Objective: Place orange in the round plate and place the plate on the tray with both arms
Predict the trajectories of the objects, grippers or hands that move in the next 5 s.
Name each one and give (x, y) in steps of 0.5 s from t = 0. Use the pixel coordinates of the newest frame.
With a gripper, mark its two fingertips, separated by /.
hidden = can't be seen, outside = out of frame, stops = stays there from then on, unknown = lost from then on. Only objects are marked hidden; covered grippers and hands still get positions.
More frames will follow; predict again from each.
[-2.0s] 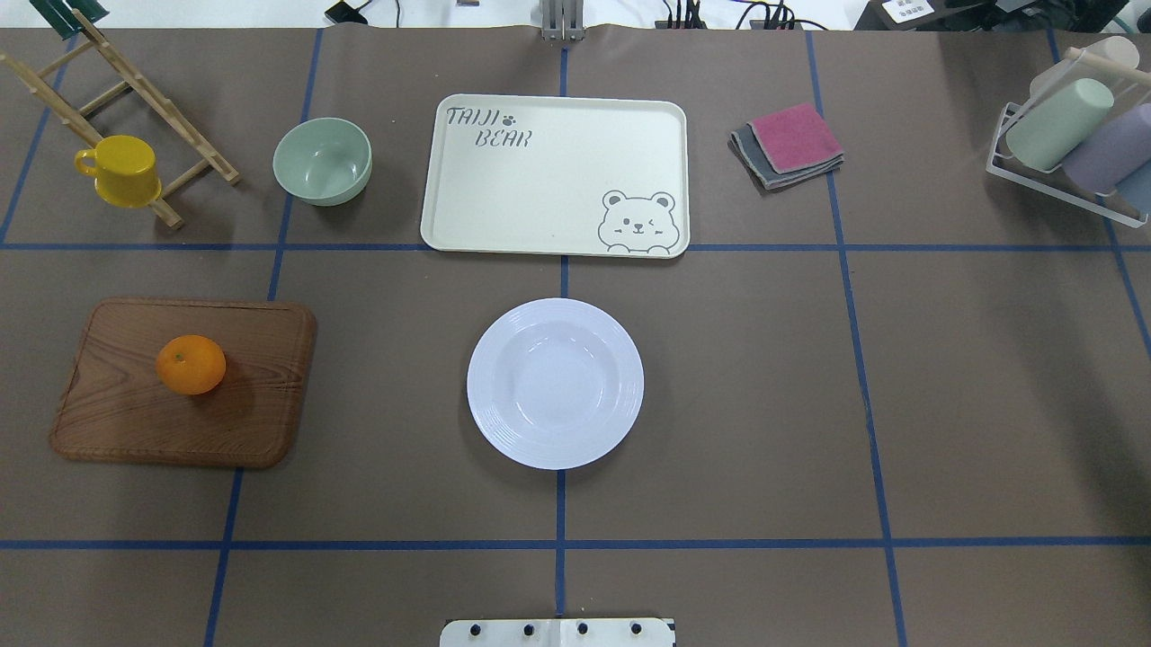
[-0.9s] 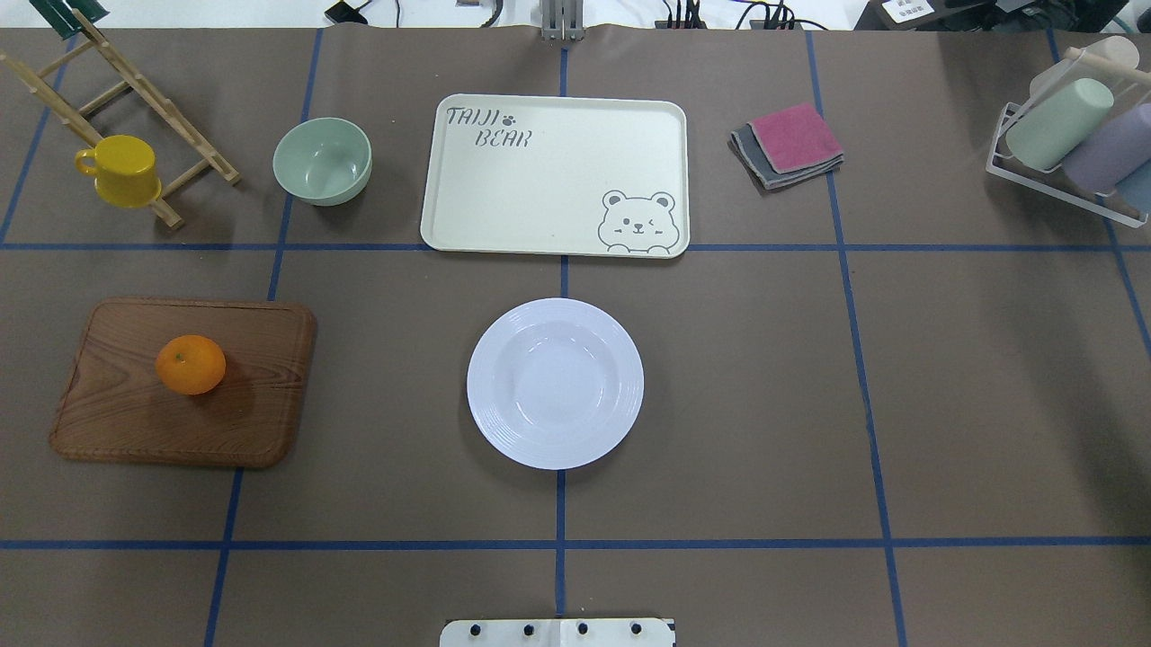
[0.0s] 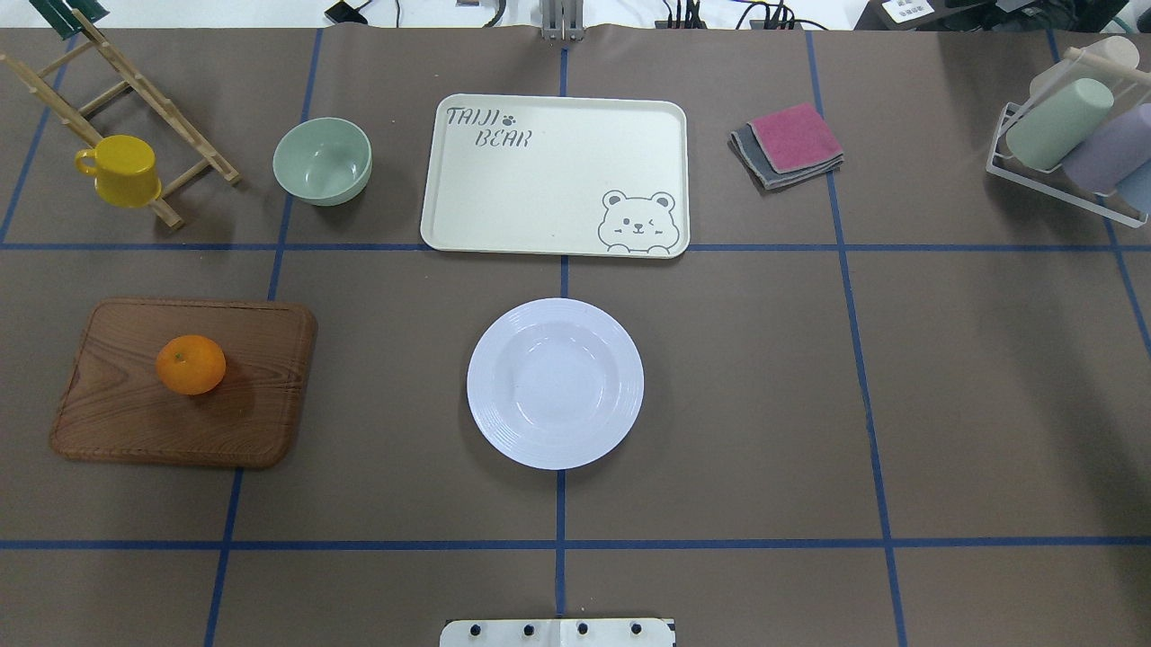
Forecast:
orange: (191, 365) (191, 365) (191, 365) (191, 365) (191, 365) (191, 365) (191, 365) (191, 365) (193, 365) (226, 368) (395, 368)
robot's left gripper: outside outside outside/(33, 284) (96, 310)/(160, 333) (160, 346)/(225, 367) (141, 347)/(206, 371) (165, 348)/(229, 372) (167, 350)/(229, 374) (168, 353)/(228, 376) (218, 355)/(268, 373) (375, 351)/(433, 361)
robot's right gripper: outside outside outside (1147, 292)/outside (1142, 290)/outside (1141, 292)/outside (1140, 293)/outside (1139, 293)/outside (1137, 290)/outside (1125, 282)/outside (1075, 278)/(1123, 255)

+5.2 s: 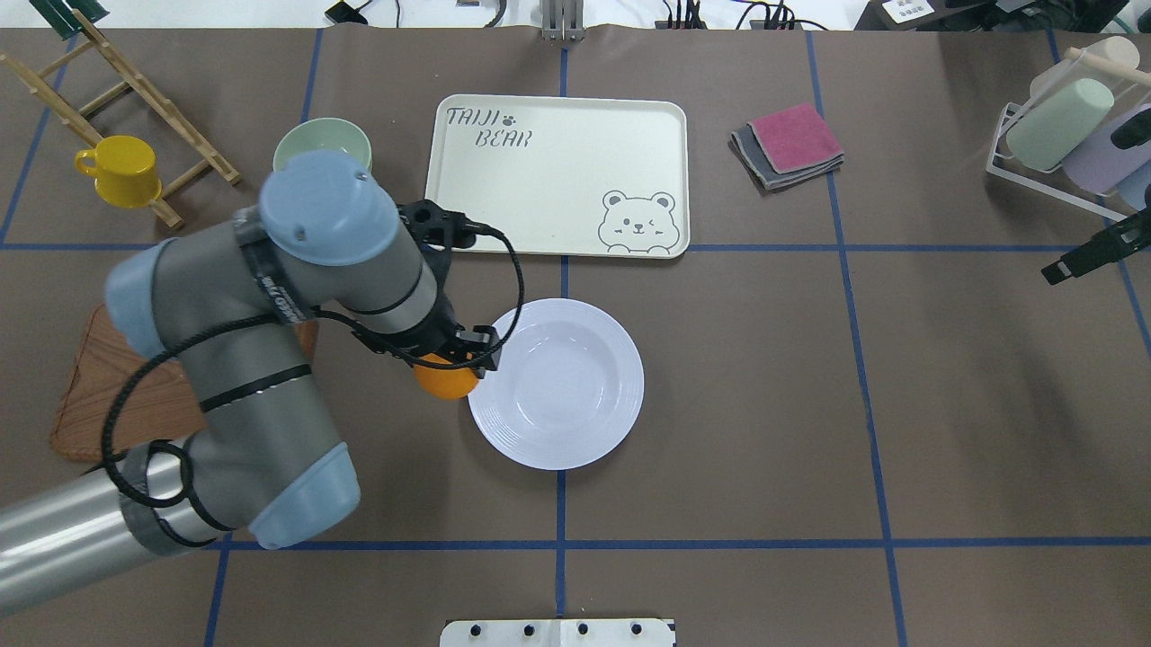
orange: (446, 368) (500, 384) (549, 397) (558, 394) stops
robot's left gripper: (416, 358)/(475, 368) (502, 372)/(559, 384) (526, 390)/(580, 404) (541, 387)/(595, 401) (538, 383)/(592, 398) (481, 354)/(550, 372) (357, 314)/(428, 332) (257, 267)/(327, 292) (215, 246)/(285, 274) (203, 236)/(274, 265) (149, 208)/(217, 245)
robot's right gripper: (1056, 278)/(1103, 253) (1030, 282)/(1075, 256) (1022, 281)/(1067, 256) (1020, 284)/(1065, 259) (1018, 285)/(1063, 260) (991, 282)/(1036, 258) (866, 264)/(922, 250) (684, 307)/(745, 313) (621, 333)/(671, 356) (651, 331)/(686, 360) (655, 343)/(678, 379)

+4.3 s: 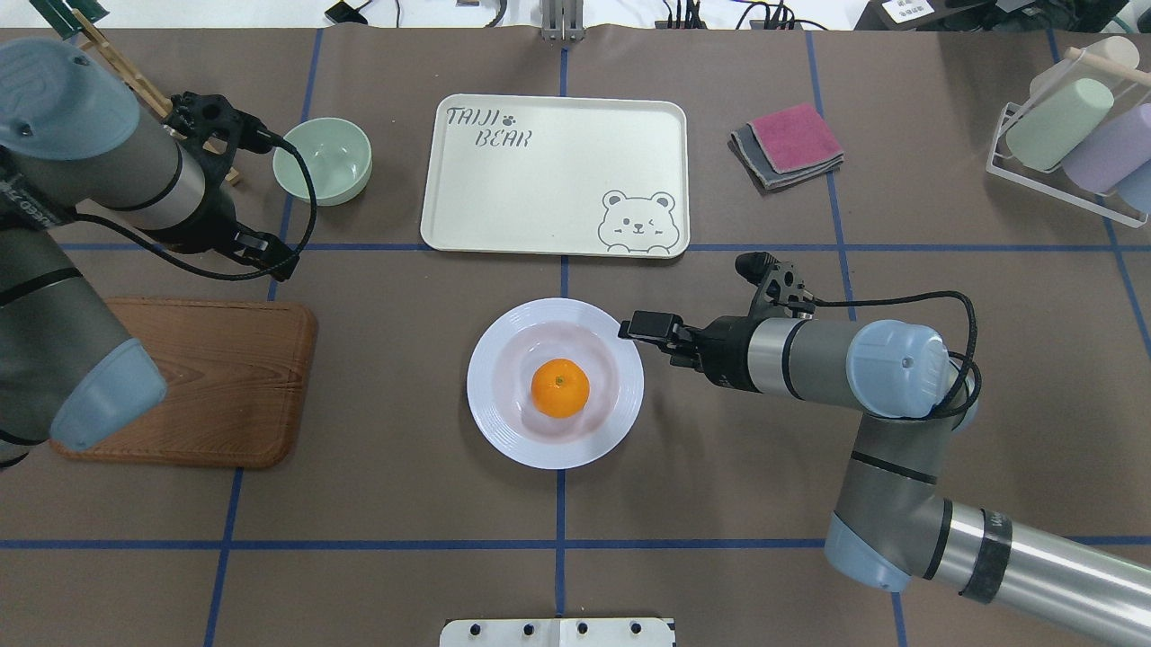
orange: (559, 388) (559, 388) (559, 388) (559, 388) (559, 388) (556, 383) (552, 324) (548, 227) (538, 162) (545, 145) (549, 151)
white round plate: (554, 383) (554, 383) (554, 383) (554, 383) (554, 383) (552, 378) (553, 328) (558, 244) (548, 180) (551, 159) (554, 166)
robot's left gripper: (209, 241)/(280, 269) (171, 217)/(240, 252) (107, 194)/(172, 233) (82, 191)/(146, 229) (55, 184)/(118, 221) (51, 183)/(114, 220) (52, 183)/(115, 220) (48, 180)/(112, 217) stops
robot's right gripper: (644, 330)/(684, 358) (654, 336)/(681, 370) (649, 366)/(669, 401) (633, 376)/(652, 406) (621, 372)/(639, 401) (620, 380)/(625, 387) (615, 355)/(615, 356) (626, 262)/(626, 264) (595, 185)/(596, 187) (600, 188)/(600, 190) (600, 187)/(604, 207)

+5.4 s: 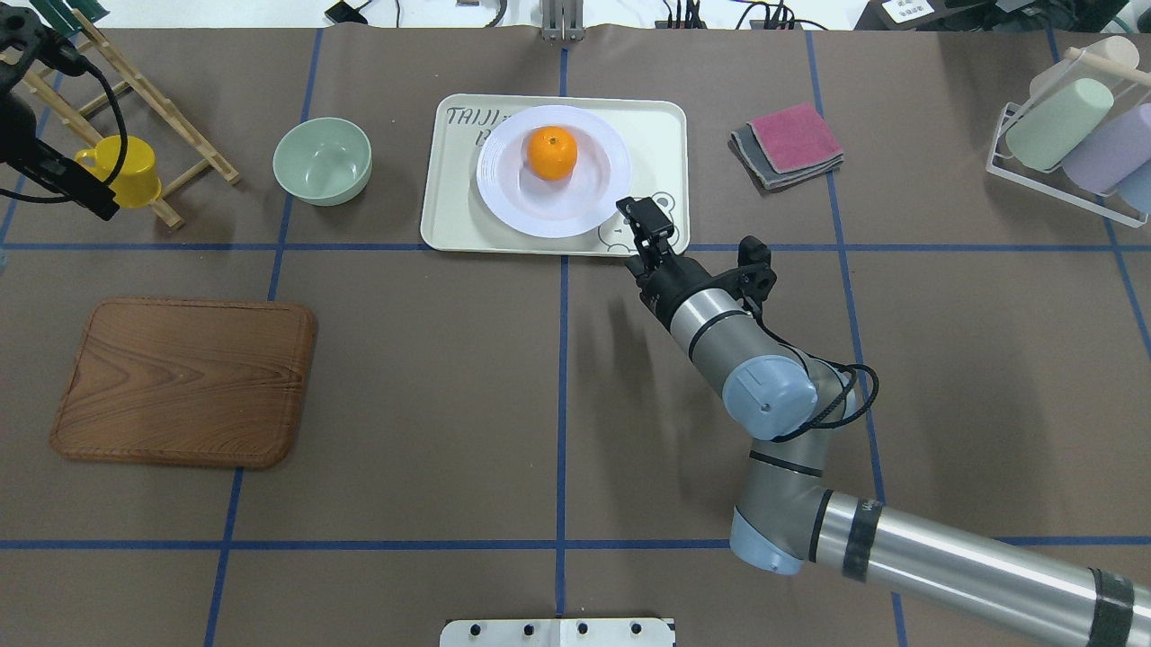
robot's left gripper: (45, 175)/(110, 212) (17, 192)/(80, 232) outside/(4, 243) outside outside outside outside outside outside stops
robot's right gripper: (623, 203)/(631, 255) (626, 244)/(663, 277) (758, 245)/(804, 247) (949, 247)/(991, 231) (1114, 273)/outside outside outside outside stops

